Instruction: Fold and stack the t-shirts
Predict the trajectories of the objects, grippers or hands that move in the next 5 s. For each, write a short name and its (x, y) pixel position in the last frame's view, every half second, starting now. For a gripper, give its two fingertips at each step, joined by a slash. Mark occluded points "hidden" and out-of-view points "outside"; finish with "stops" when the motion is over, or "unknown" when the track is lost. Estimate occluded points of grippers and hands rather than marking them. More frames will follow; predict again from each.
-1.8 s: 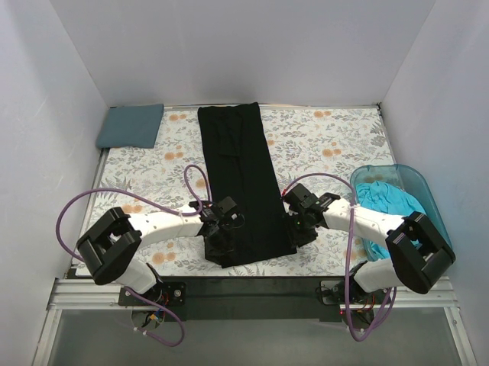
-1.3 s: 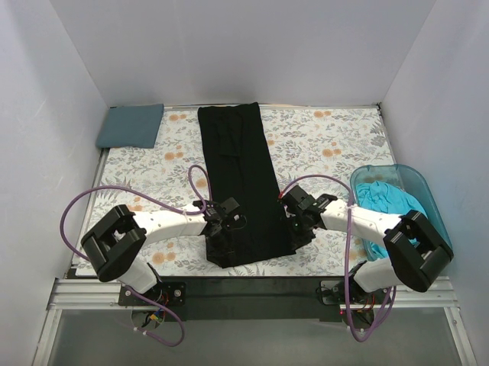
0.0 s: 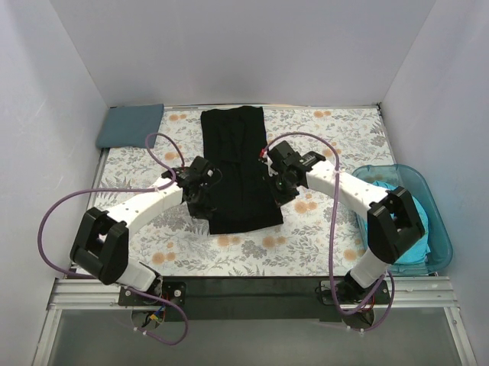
black t-shirt: (238, 171) (238, 164) (238, 161) stops
robot's left gripper: (213, 217)/(213, 217) (211, 187)/(211, 187) (212, 181)/(212, 181) (209, 184)/(209, 184) (209, 181)/(209, 181) (209, 180)/(209, 180) (202, 181)/(212, 169) (226, 187)/(228, 185) (224, 202)/(225, 201) stops
robot's right gripper: (275, 206)/(275, 206) (270, 182)/(270, 182) (271, 176)/(271, 176) (269, 176)/(269, 176) (268, 174)/(268, 174) (268, 174)/(268, 174) (267, 173)/(272, 171) (251, 174)/(254, 173) (246, 186)/(249, 185) (246, 169)/(249, 168) (249, 155)/(256, 153)

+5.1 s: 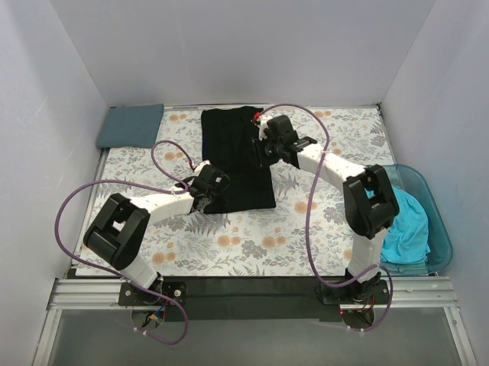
black t-shirt: (236, 160) (232, 171) stops
robot's left gripper: (223, 205)/(224, 203) (213, 220)/(216, 216) (206, 185)/(207, 182) (201, 185)/(203, 180) (207, 206)/(209, 200) (204, 221)/(204, 219) (199, 220)/(199, 220) (199, 221)/(199, 220) (199, 222)/(200, 220) (198, 224)/(198, 222) (204, 187)/(204, 185)
robot's right gripper: (251, 163)/(258, 160) (263, 208)/(268, 207) (250, 179)/(254, 178) (256, 178)/(260, 178) (233, 197)/(236, 196) (220, 223)/(223, 222) (239, 218)/(242, 219) (264, 219)/(266, 219) (249, 217)/(252, 217) (261, 223)/(264, 224) (251, 180)/(254, 180)

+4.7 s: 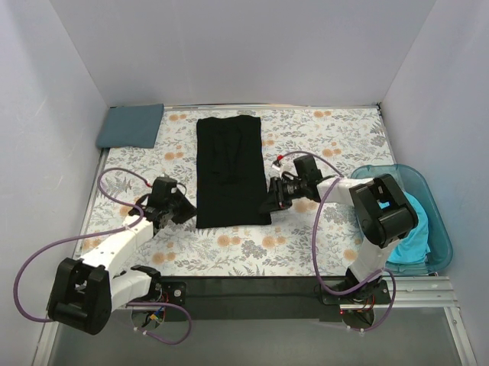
black t-shirt: (231, 172) (231, 172) (231, 172) (231, 172) (231, 172) (231, 172) (231, 172) (231, 172) (231, 172) (230, 175) (230, 182)
robot's left gripper: (198, 210)/(199, 208) (204, 183)/(205, 181) (194, 184)/(195, 178) (189, 223)/(197, 205) (194, 229)/(202, 215) (197, 228)/(204, 219) (203, 223)/(205, 221) (205, 222)/(205, 222) (206, 222)/(206, 222) (207, 223)/(207, 223) (209, 236)/(209, 236)
robot's right gripper: (259, 210)/(261, 211) (252, 175)/(255, 176) (263, 177)/(267, 178) (270, 195)/(281, 193) (269, 220)/(284, 216) (267, 220)/(281, 216) (265, 219)/(280, 215) (264, 219)/(277, 216) (263, 219)/(275, 216) (265, 221)/(266, 221) (273, 231)/(273, 231)

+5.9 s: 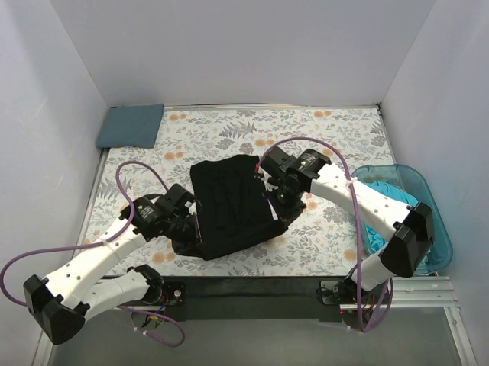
black t-shirt: (233, 206) (233, 197) (232, 193) (232, 191) (232, 189) (233, 187) (235, 184) stops
robot's left gripper: (208, 253)/(208, 252) (201, 219)/(201, 219) (198, 195)/(198, 194) (196, 183)/(196, 183) (196, 182)/(196, 182) (198, 180)/(198, 180) (202, 173)/(202, 173) (210, 172)/(210, 172) (208, 170)/(208, 170) stops
robot's right gripper: (282, 227)/(282, 227) (272, 194)/(272, 194) (268, 176)/(268, 176) (263, 166)/(263, 166) (260, 167)/(260, 167) (261, 170)/(261, 170) (267, 165)/(267, 165) (274, 170)/(274, 170) (273, 171)/(273, 171) (269, 164)/(269, 164) (271, 168)/(271, 168)

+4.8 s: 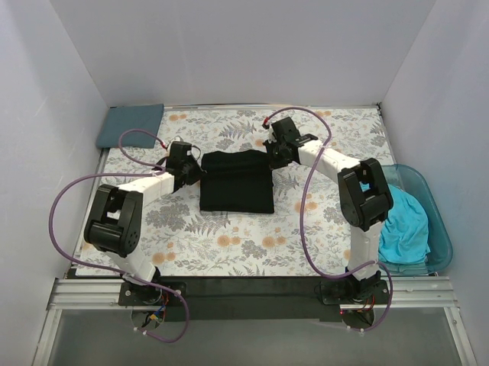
robot's left gripper: (205, 172)/(205, 172) (200, 177)/(206, 163) (212, 173)/(215, 169) (219, 191)/(221, 188) (218, 195)/(221, 190) (217, 156)/(220, 150) (225, 157)/(227, 153) (214, 156)/(218, 144) (212, 193)/(213, 189) (209, 211)/(210, 204) (195, 201)/(198, 189)
robot's right gripper: (270, 166)/(270, 166) (272, 166)/(277, 165) (257, 162)/(263, 159) (247, 180)/(252, 177) (273, 146)/(279, 146) (255, 147)/(259, 147) (265, 156)/(268, 158) (267, 156)/(271, 158) (243, 191)/(246, 192) (261, 199)/(264, 200) (218, 193)/(220, 193)

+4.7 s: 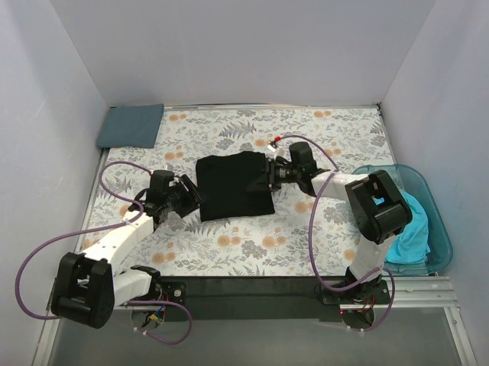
robot's left gripper: (204, 205)/(206, 193) (193, 201)/(196, 188) (200, 207)/(203, 197) (209, 216)/(209, 216) (200, 203)/(200, 199) (205, 169)/(206, 165) (205, 168)/(206, 164) (189, 161)/(193, 146) (170, 197)/(177, 173) (167, 209)/(173, 184) (171, 214)/(176, 189)
robot's right gripper: (247, 189)/(250, 189) (220, 209)/(222, 210) (225, 204)/(227, 205) (258, 207)/(260, 208) (259, 192)/(261, 193) (249, 148)/(251, 149) (260, 154)/(262, 156) (270, 150)/(275, 151) (237, 200)/(248, 190) (215, 222)/(221, 208) (216, 214)/(217, 211)

